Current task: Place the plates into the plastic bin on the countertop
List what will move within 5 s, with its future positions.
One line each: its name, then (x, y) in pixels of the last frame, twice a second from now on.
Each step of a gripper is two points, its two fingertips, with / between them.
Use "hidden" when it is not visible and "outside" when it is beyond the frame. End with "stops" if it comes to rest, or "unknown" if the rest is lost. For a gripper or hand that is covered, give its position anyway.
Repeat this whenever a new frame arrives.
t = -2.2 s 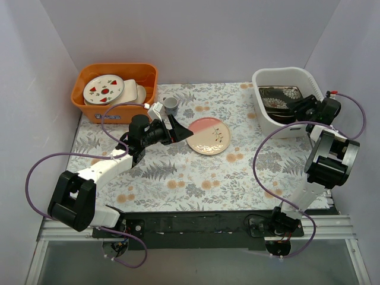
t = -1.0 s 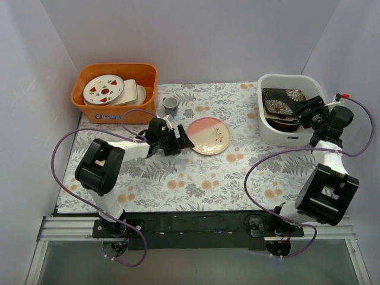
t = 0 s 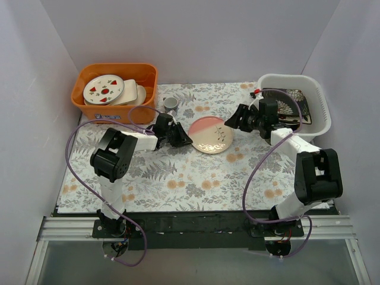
pink and cream round plate: (211, 135) (212, 140) (212, 141) (212, 141) (209, 142) (207, 138) (207, 137) (207, 137) (205, 139) (205, 137) (205, 134)
robot's left gripper: (190, 143)/(191, 142) (190, 142)/(191, 142) (189, 144)/(190, 143) (189, 144)/(190, 143) (187, 145)/(188, 145) (186, 146)/(187, 145) (187, 145)/(187, 145) (187, 146)/(188, 146) (184, 150)/(188, 148) (174, 151)/(189, 145) (171, 147)/(187, 142)
robot's right gripper: (225, 123)/(233, 125) (230, 132)/(238, 135) (228, 138)/(236, 139) (229, 140)/(234, 143) (226, 142)/(231, 144) (223, 135)/(227, 136) (212, 139)/(215, 139) (212, 138)/(214, 139) (211, 141)/(212, 141) (210, 139)/(211, 139) (210, 134)/(212, 134)

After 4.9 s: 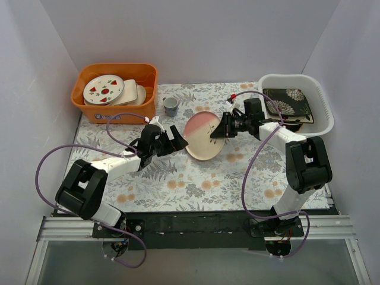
pink and cream round plate: (204, 135) (206, 127) (220, 112) (241, 99) (264, 88) (281, 87) (289, 92) (293, 102) (290, 105) (289, 106) (286, 101)
robot's right gripper: (210, 135)/(212, 136) (212, 127)/(213, 127) (223, 112)/(225, 112) (248, 100)/(249, 101) (268, 89)/(269, 90) (284, 90)/(285, 92) (293, 95)/(294, 97) (296, 105)/(297, 106) (294, 109)/(295, 111) (289, 112)/(295, 121) (286, 112)/(293, 123)

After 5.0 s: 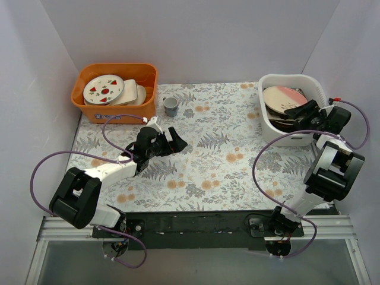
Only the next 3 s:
robot's left gripper: (171, 147)/(186, 143) (172, 147)/(188, 144) (172, 144)/(188, 141) (173, 140)/(189, 138) (171, 136)/(188, 135) (168, 136)/(186, 134) (167, 137)/(185, 136)
robot's right gripper: (286, 112)/(293, 123) (280, 117)/(289, 127) (278, 115)/(288, 125) (252, 108)/(266, 113) (240, 113)/(257, 113) (211, 137)/(228, 133) (212, 143)/(228, 138)

